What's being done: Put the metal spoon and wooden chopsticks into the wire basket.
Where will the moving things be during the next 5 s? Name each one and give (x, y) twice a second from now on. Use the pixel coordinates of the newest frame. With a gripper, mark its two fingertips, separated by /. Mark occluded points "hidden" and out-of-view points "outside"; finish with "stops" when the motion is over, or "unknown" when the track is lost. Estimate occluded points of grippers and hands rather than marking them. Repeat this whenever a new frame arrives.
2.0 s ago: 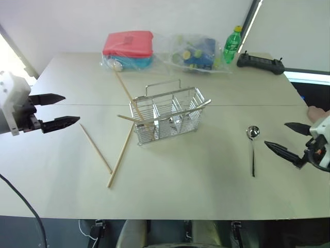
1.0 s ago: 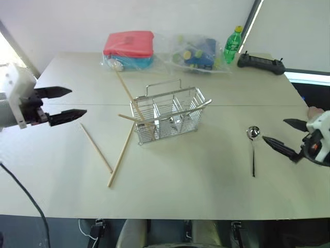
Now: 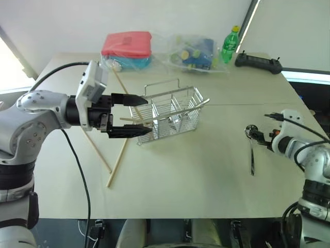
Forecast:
metal spoon: (253, 150) (251, 148) (249, 148) (251, 125) (254, 97) (220, 84) (184, 91) (179, 102) (183, 103) (187, 104) (188, 105)
left gripper: (148, 102)/(152, 130) (151, 115)/(152, 144) (156, 110)/(157, 139) (154, 103)/(156, 132) (150, 95)/(153, 123) (140, 89)/(147, 116) (134, 85)/(144, 113) (125, 91)/(130, 115) (110, 104)/(108, 122) (96, 116)/(87, 128) (91, 121)/(83, 129)
right gripper: (256, 131)/(249, 132) (249, 134)/(241, 137) (247, 135)/(239, 137) (251, 113)/(248, 115) (256, 84)/(252, 85) (221, 66)/(217, 68) (185, 63)/(181, 65) (195, 67)/(180, 76) (205, 77)/(195, 96) (215, 87)/(210, 115) (217, 94)/(214, 123)

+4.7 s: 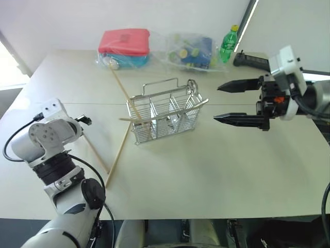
wooden chopstick: (93, 148) (97, 146) (100, 128) (104, 87) (107, 45) (137, 46) (152, 83) (151, 96) (149, 98) stops
left gripper: (91, 121)/(80, 131) (91, 121)/(85, 127) (92, 104)/(90, 108) (95, 60)/(95, 63) (98, 17)/(100, 18) (136, 0)/(139, 0) (152, 0)/(170, 0) (117, 38)/(130, 39) (90, 85)/(92, 88) (123, 123)/(126, 126) (134, 130)/(136, 133)
right gripper: (217, 89)/(213, 117) (217, 98)/(214, 126) (218, 105)/(214, 132) (220, 107)/(214, 132) (222, 109)/(214, 132) (227, 109)/(215, 130) (231, 107)/(218, 127) (231, 106)/(218, 125) (229, 105)/(217, 124) (224, 110)/(212, 129) (222, 126)/(212, 149)

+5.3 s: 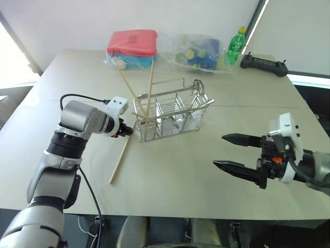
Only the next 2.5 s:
wooden chopstick: (149, 99) (152, 100) (156, 100) stops
wooden chopstick: (124, 151) (113, 149) (84, 83) (114, 28) (150, 58) (143, 92)
left gripper: (131, 130)/(133, 132) (126, 130)/(127, 134) (79, 66)/(82, 69) (99, 1)/(103, 1) (152, 5)/(160, 7) (143, 5)/(170, 9)
right gripper: (221, 137)/(212, 162) (223, 132)/(214, 156) (223, 129)/(214, 152) (222, 125)/(214, 147) (224, 124)/(215, 145) (226, 122)/(216, 142)

